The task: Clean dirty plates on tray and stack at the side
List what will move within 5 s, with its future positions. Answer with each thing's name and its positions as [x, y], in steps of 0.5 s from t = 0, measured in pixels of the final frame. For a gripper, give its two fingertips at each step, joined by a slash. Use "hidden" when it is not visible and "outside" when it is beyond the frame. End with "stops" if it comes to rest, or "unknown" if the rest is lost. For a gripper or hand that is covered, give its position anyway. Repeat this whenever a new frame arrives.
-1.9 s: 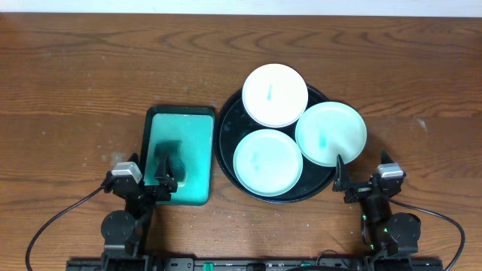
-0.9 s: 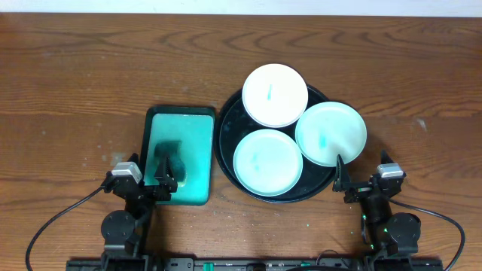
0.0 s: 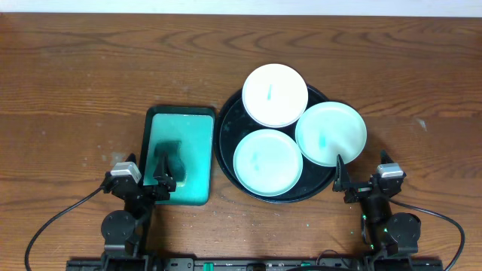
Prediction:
green sponge: [171, 163] [171, 163] [171, 163] [171, 163] [171, 163] [171, 163] [171, 163] [172, 164] [171, 150] [169, 133] [193, 141]
robot's left gripper: [133, 157]/[162, 156] [129, 149]/[160, 151] [128, 120]/[162, 118] [147, 130]/[177, 126] [149, 147]/[178, 141] [154, 158]/[177, 149] [169, 160]/[171, 159] [161, 170]/[178, 163] [172, 159]/[173, 159] [168, 128]/[169, 128] [232, 133]/[233, 132]
robot's right gripper: [340, 155]/[380, 152] [338, 153]/[379, 144] [339, 138]/[380, 130] [307, 138]/[329, 137] [296, 167]/[301, 167] [298, 161]/[298, 161] stops

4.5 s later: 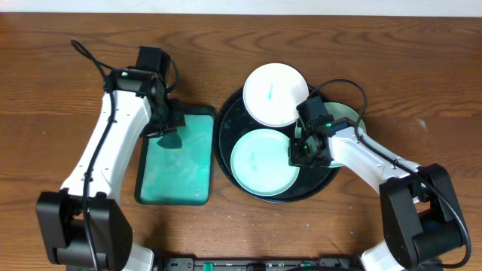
mint green plate: [265, 163] [265, 162] [264, 161] [264, 160] [265, 160] [265, 160] [263, 157] [264, 157] [265, 158] [266, 159] [254, 135]
green sponge: [169, 133] [193, 141] [216, 148] [240, 155] [265, 156] [266, 167] [246, 154] [259, 162] [249, 160] [196, 147] [165, 152]
robot's left gripper: [168, 128]/[169, 128] [232, 133]/[233, 132] [271, 162]/[273, 162] [239, 153]/[241, 153] [276, 154]/[278, 154] [284, 172]/[286, 172] [239, 148]/[241, 148] [268, 153]/[270, 153] [264, 170]/[266, 170] [178, 125]/[179, 125] [147, 140]/[170, 133]
robot's right gripper: [298, 160]/[298, 160] [298, 160]/[298, 160] [298, 160]/[298, 160] [297, 160]/[297, 160] [298, 159]/[298, 159] [299, 159]/[299, 159] [298, 159]/[298, 159] [298, 158]/[298, 158] [299, 158]/[299, 158] [298, 156]/[298, 156] [305, 133]/[305, 133]

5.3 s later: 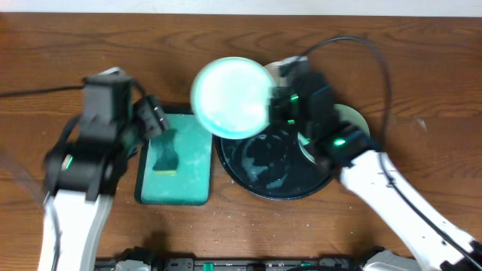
mint green plate: [233, 98] [182, 123] [176, 116] [177, 111] [187, 109] [260, 104] [402, 103] [407, 119] [411, 136] stops
mint green plate: [334, 136] [334, 136] [334, 136] [334, 136] [334, 136] [334, 136] [334, 136] [334, 136] [334, 136] [319, 136] [280, 154]
white plate: [282, 93] [282, 93] [282, 93] [282, 93] [282, 93] [282, 93] [282, 93] [282, 93] [282, 93] [266, 91] [263, 91]
robot's left gripper: [124, 119]/[156, 105] [99, 134]/[134, 120] stops
robot's right gripper: [274, 90]/[274, 90] [211, 104]/[211, 104] [205, 99]/[205, 99] [204, 96]/[204, 96] [214, 100]/[214, 100] [290, 86]/[290, 86] [449, 137]/[449, 137] [419, 146]/[428, 161] [354, 127]/[375, 134] [355, 145]/[355, 145] [306, 146]/[306, 146]

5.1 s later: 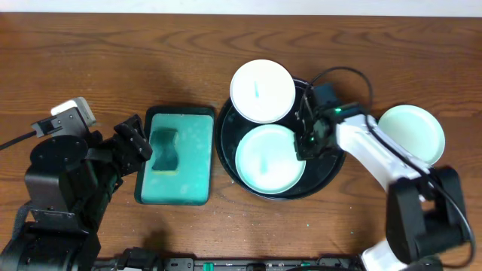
mint green plate: [270, 159] [277, 160] [280, 159] [280, 159] [280, 159] [280, 158] [277, 156] [276, 155] [275, 154] [272, 151] [271, 150]
white plate: [263, 91] [263, 91] [263, 91] [263, 91] [263, 91] [264, 91] [267, 88] [269, 87] [272, 86] [277, 84] [281, 83]
green sponge: [164, 151] [164, 151] [166, 152] [170, 152] [177, 149] [184, 154] [217, 143] [255, 153] [272, 159] [273, 151] [268, 147]
robot's left gripper: [98, 132]/[133, 118] [119, 145]/[152, 131] [148, 149]/[166, 140] [172, 151]/[174, 151] [182, 139]/[184, 139] [173, 154]/[175, 154] [205, 112]/[207, 112] [275, 149]/[276, 149] [251, 153]/[253, 153] [266, 139]/[271, 138] [293, 154]/[296, 154]
robot's right gripper: [304, 154]/[304, 154] [318, 141]/[330, 142] [325, 132]/[338, 131] [326, 132]/[336, 132] [326, 144]/[337, 145] [311, 153]/[323, 154] [307, 150]/[307, 150] [307, 151]/[307, 151] [305, 152]/[305, 152] stops

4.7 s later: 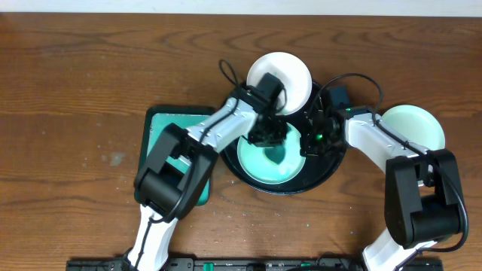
mint green plate: [271, 151] [270, 149] [269, 148] [269, 148] [269, 148] [270, 148] [268, 145] [270, 145] [270, 147] [270, 147] [259, 140]
white plate: [279, 84] [282, 83] [285, 83] [287, 83] [287, 83] [287, 83] [291, 82] [293, 81] [288, 82] stops
green sponge: [273, 148] [265, 147] [256, 147] [251, 148] [252, 151] [252, 154] [254, 144] [270, 146] [264, 157] [202, 137] [171, 145]
robot's left gripper: [283, 142]/[287, 142] [282, 158]/[284, 158] [244, 143]/[246, 143] [273, 139]/[274, 139] [294, 154]/[296, 154] [261, 156]/[263, 156] [247, 133]/[249, 133] [287, 145]/[289, 145] [281, 161]/[283, 161] [201, 114]/[203, 114] [167, 141]/[174, 139]

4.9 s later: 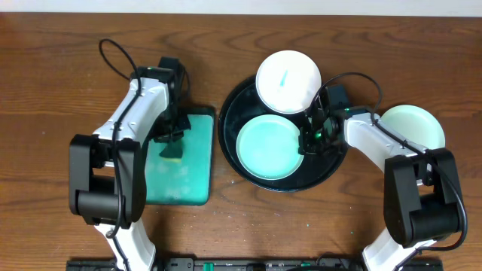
mint green plate: [270, 147] [228, 123] [193, 114] [179, 112] [177, 100] [178, 96] [263, 100] [400, 97] [412, 135] stops
white plate: [288, 82] [288, 82] [288, 82] [288, 82] [288, 82] [288, 82] [288, 82] [288, 82] [288, 82] [288, 85] [282, 109]
robot's left gripper: [169, 139]/[174, 137] [147, 124]/[171, 115] [119, 128]/[155, 114] stops
robot's right gripper: [301, 151]/[301, 151] [290, 114]/[290, 114] [212, 101]/[212, 101] [212, 90]/[212, 90] [213, 82]/[213, 82] [212, 79]/[212, 79] [242, 89]/[242, 89] [441, 123]/[441, 123] [425, 123]/[433, 136] [319, 83]/[337, 83] [316, 103]/[316, 103]

